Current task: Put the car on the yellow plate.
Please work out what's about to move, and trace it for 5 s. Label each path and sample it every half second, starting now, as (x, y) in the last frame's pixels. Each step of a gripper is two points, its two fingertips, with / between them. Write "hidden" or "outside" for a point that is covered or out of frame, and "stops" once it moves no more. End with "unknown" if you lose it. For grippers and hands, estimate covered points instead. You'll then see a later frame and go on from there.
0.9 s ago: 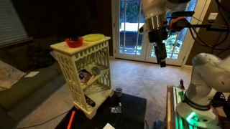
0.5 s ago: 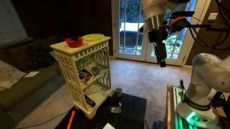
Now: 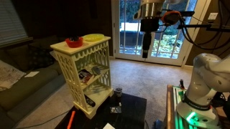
black robot gripper: (145, 58)/(144, 56) (127, 38)/(122, 39) (115, 27)/(105, 28) (96, 24)/(86, 25) (84, 23)/(74, 24) (82, 29)/(72, 30) (80, 35)/(70, 36) (79, 35)/(69, 36) (79, 36)/(69, 37) (79, 37)/(69, 38) (78, 38)/(70, 39)

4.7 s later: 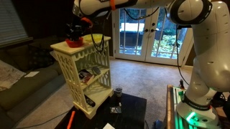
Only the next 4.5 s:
black toy car: (74, 39) (74, 39) (74, 37) (76, 31) (77, 24) (81, 23) (89, 27) (94, 33) (93, 35) (92, 35)
black robot gripper: (79, 37)/(69, 38) (78, 38)/(70, 39) (78, 36)/(71, 37) (79, 30)/(72, 31) (80, 23)/(73, 24) (84, 22)/(77, 23) (92, 26)/(86, 27) (97, 32)/(90, 32) (97, 33)/(89, 33) (96, 28)/(86, 28)

